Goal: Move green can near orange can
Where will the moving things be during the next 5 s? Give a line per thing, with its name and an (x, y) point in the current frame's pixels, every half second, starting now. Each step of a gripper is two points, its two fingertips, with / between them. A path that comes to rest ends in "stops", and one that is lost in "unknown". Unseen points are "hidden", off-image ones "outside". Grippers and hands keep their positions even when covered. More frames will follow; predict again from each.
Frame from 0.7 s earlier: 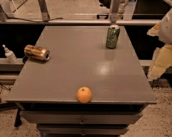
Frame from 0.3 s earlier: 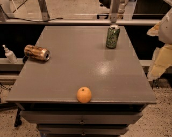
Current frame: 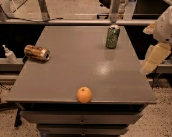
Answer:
green can: (113, 37) (113, 37) (113, 37) (113, 37) (113, 37) (113, 37) (111, 36) (105, 35) (90, 33) (86, 34) (73, 36)
robot gripper: (142, 72)/(144, 31) (127, 58)/(137, 24) (119, 50)/(133, 23) (114, 45)/(130, 25) (109, 40)/(128, 26) (107, 39)/(119, 29) (105, 38)/(112, 31) (100, 37)/(103, 31) (85, 37)/(88, 29) (81, 37)/(84, 30) (68, 39)/(72, 31)

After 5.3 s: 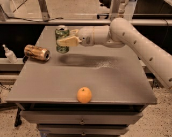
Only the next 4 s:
green can: (62, 39) (54, 46) (51, 51) stops
robot gripper: (57, 42)/(61, 35) (49, 49)/(53, 42) (45, 54)/(50, 46) (46, 55)/(50, 47) (47, 54)/(51, 45) (47, 55)/(53, 41) (51, 56)/(58, 36) (62, 52)/(69, 28) (80, 39)/(89, 12)

